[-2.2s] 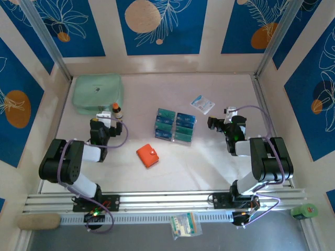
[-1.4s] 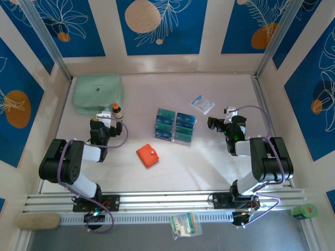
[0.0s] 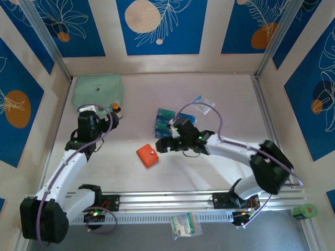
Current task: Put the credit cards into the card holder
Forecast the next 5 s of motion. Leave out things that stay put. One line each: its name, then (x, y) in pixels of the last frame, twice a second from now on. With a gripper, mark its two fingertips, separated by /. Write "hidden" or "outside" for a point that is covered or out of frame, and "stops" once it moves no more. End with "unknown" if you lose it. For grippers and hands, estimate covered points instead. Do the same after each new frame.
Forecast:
red snap card holder: (148, 156) (148, 156) (148, 156) (148, 156) (148, 156) (148, 156) (148, 156) (148, 156) (152, 147) (160, 127) (158, 117)
clear stand with cards: (175, 127) (175, 127) (176, 126) (182, 121) (188, 117) stops
robot's left gripper: (96, 123)/(113, 116) (96, 125)/(113, 117) (96, 125)/(113, 117) (96, 124)/(113, 116) (96, 125)/(113, 117) (101, 126)/(117, 118) (115, 130)/(131, 124) (118, 132)/(135, 128) (120, 131)/(137, 126) (138, 122)/(147, 115) (146, 114)/(151, 107)
robot's right gripper: (159, 146)/(172, 144) (139, 137)/(152, 135) (136, 140)/(148, 137) (145, 128)/(159, 126) (156, 118)/(169, 116) (150, 136)/(162, 134) (162, 154)/(168, 156) (156, 158)/(161, 159) (157, 154)/(157, 154) (169, 125)/(169, 125) (166, 120)/(166, 120)

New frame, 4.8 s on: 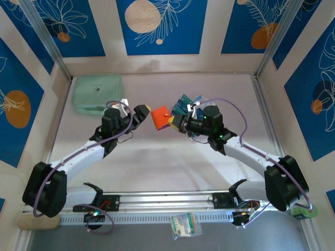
red snap card holder: (161, 118) (153, 117) (152, 118) (152, 120) (152, 123) (151, 126) (149, 127) (151, 126) (152, 123) (157, 120) (157, 118)
robot's left gripper: (143, 116)/(150, 109) (149, 113)/(153, 107) (148, 113)/(150, 109) (148, 110)/(148, 110) (148, 116)/(149, 116) (148, 117)/(149, 117) (148, 119)/(149, 118) (148, 120)/(149, 119) (148, 113)/(148, 112) (153, 113)/(153, 112) (153, 110)/(153, 109)
robot's right gripper: (169, 121)/(169, 121) (161, 120)/(161, 120) (160, 123)/(160, 123) (161, 123)/(161, 123) (165, 115)/(173, 118) (153, 125)/(163, 125) (156, 126)/(161, 125) (161, 129)/(162, 129) (176, 132)/(177, 132) (162, 119)/(172, 123) (164, 117)/(170, 120)

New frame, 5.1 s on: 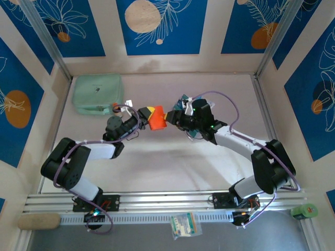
red snap card holder: (157, 118) (157, 116) (158, 111) (158, 110) (159, 110) (158, 121) (157, 133) (156, 145) stops
robot's left gripper: (153, 109)/(153, 109) (153, 108)/(153, 107) (154, 103)/(154, 102) (155, 101)/(154, 101) (155, 102)/(155, 101) (157, 104)/(156, 101) (149, 116)/(152, 111) (140, 128)/(151, 125) (147, 132)/(160, 133) (146, 137)/(160, 141) (138, 134)/(153, 138)
robot's right gripper: (166, 117)/(170, 120) (168, 116)/(171, 120) (167, 113)/(168, 116) (165, 112)/(166, 115) (165, 109)/(165, 112) (166, 112)/(166, 113) (165, 129)/(165, 129) (160, 144)/(160, 145) (160, 145)/(161, 145) (162, 144)/(162, 144) (164, 145)/(164, 145)

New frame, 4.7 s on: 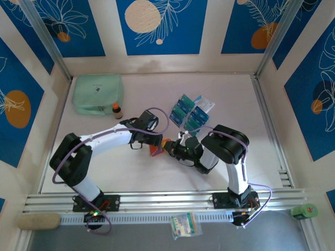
red snap card holder: (158, 146) (154, 147) (150, 148) (149, 148) (153, 148) stops
robot's left gripper: (144, 136)/(158, 140) (134, 138)/(148, 142) (131, 143)/(145, 147) (132, 142)/(145, 146) (138, 137)/(151, 141) (138, 137)/(152, 141) (137, 137)/(151, 141) (129, 143)/(143, 146) (132, 140)/(147, 143) (152, 131)/(165, 127) (151, 143)/(161, 137)
robot's right gripper: (163, 144)/(163, 144) (165, 147)/(165, 147) (165, 146)/(167, 148) (173, 135)/(177, 137) (174, 140)/(176, 141) (161, 141)/(161, 141) (163, 146)/(163, 146) stops

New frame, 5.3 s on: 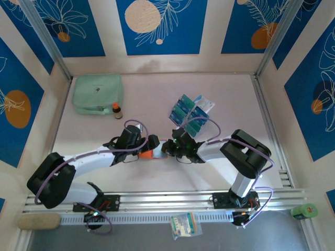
robot's left gripper: (145, 146)/(157, 141) (142, 149)/(155, 148) (142, 149)/(155, 149) (141, 149)/(154, 149) (140, 149)/(154, 149) (141, 149)/(151, 149) (141, 149)/(150, 149) (141, 149)/(150, 149) (137, 146)/(149, 146) (132, 147)/(145, 147) (131, 151)/(144, 151)
robot's right gripper: (163, 148)/(163, 148) (165, 149)/(165, 149) (166, 143)/(166, 143) (165, 146)/(165, 146) (160, 145)/(160, 145) (159, 145)/(160, 146) (157, 144)/(163, 146) (156, 144)/(162, 146) (150, 139)/(156, 143) (140, 137)/(146, 140) (139, 137)/(145, 141)

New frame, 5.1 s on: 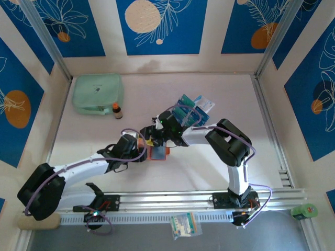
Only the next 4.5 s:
green credit card: hidden hidden hidden hidden hidden hidden hidden (189, 130) (184, 129) (176, 127)
robot's right gripper: (139, 137)/(145, 141) (145, 138)/(151, 141) (152, 143)/(157, 145) (158, 148)/(163, 149) (162, 148)/(166, 148) (172, 122)/(178, 121) (189, 128)/(194, 126) (190, 128)/(194, 126) (190, 128)/(190, 128) (180, 123)/(180, 123)

